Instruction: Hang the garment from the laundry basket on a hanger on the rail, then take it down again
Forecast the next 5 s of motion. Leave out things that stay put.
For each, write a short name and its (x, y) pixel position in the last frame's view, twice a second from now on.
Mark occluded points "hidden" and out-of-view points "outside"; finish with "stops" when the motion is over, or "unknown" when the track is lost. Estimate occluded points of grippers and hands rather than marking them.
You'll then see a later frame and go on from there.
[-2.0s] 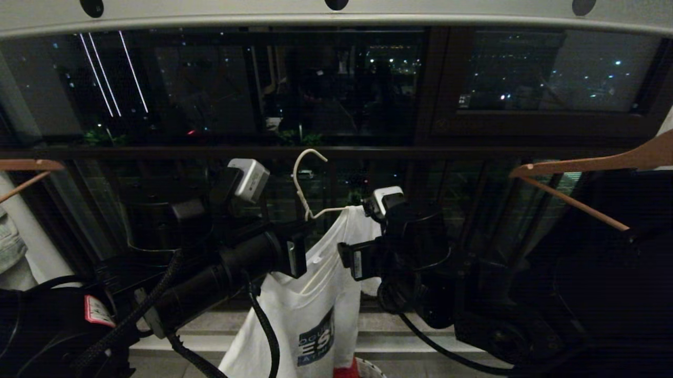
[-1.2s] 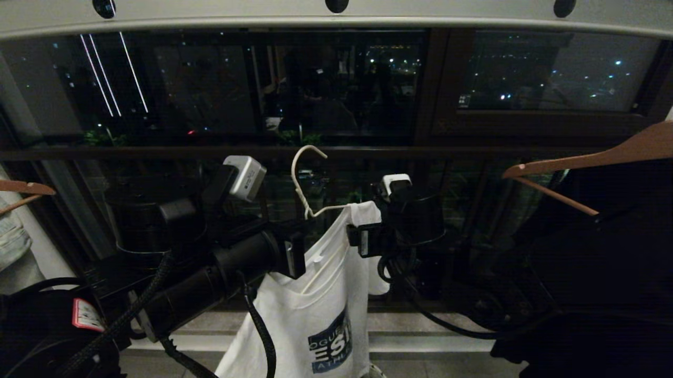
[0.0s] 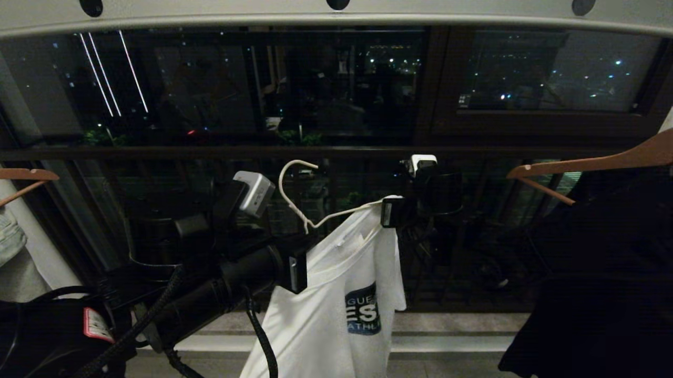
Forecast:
white wire hanger: (323, 250) (326, 232) (323, 228) (312, 228) (301, 237) (295, 238) (292, 237) (290, 236) (289, 236) (282, 235) (275, 252)
white printed T-shirt: (328, 313) (346, 313) (342, 334) (360, 336) (354, 348) (349, 355) (345, 360) (343, 365) (341, 371) (336, 372) (335, 373)
robot's left gripper: (303, 238) (301, 237) (301, 229) (298, 221) (288, 225) (278, 220) (276, 220) (276, 220) (276, 220) (269, 220) (261, 223)
robot's right gripper: (404, 201) (413, 199) (381, 232) (367, 253) (361, 279) (359, 298) (360, 306) (367, 322) (376, 333) (366, 320) (378, 324)

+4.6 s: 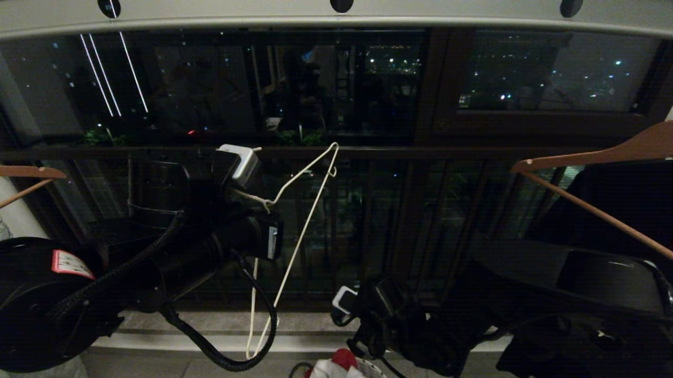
white wire hanger: (281, 235) (273, 257) (265, 278) (254, 295) (258, 302) (244, 314) (233, 317) (227, 312) (215, 304) (188, 299) (164, 287)
robot's left gripper: (267, 217) (259, 229) (249, 257) (232, 276) (237, 286) (224, 300) (209, 298) (207, 295) (195, 286) (159, 280) (138, 268)
robot's right gripper: (365, 318) (383, 327) (440, 331) (521, 294) (610, 301) outside outside outside outside outside outside

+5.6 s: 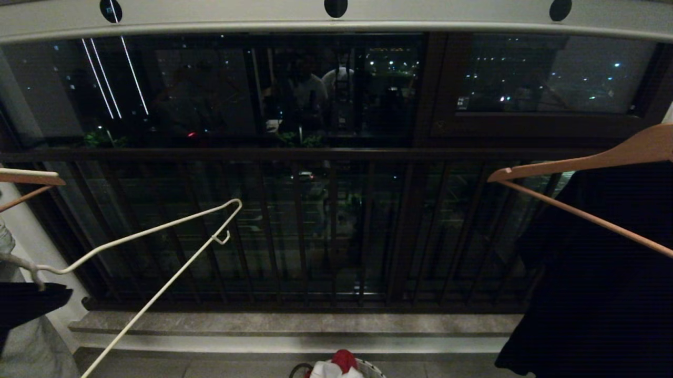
white wire hanger: (89, 302) (84, 247) (80, 191) (101, 183) (114, 174) (120, 176) (108, 171) (106, 166) (114, 160) (121, 166) (127, 177)
robot's left gripper: (41, 295) outside outside (56, 144) (93, 134) (96, 134) (58, 123) (80, 129) (95, 119) (109, 125) (114, 128)

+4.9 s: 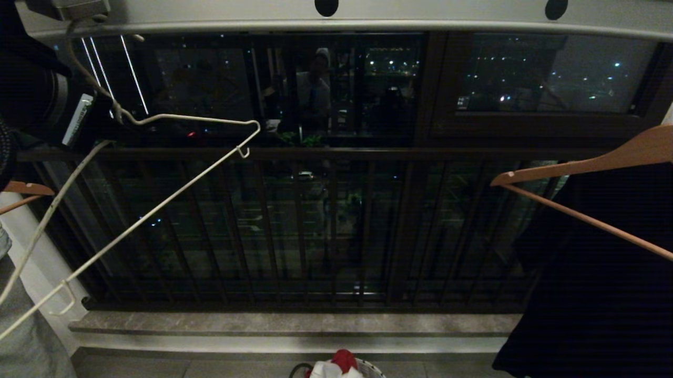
white wire hanger: (126, 176) (133, 182) (143, 183) (129, 174) (137, 182) (134, 181) (129, 179) (126, 182) (132, 186) (125, 190) (116, 188)
robot's left gripper: (114, 128) (103, 124) (16, 101) outside outside outside outside outside stops

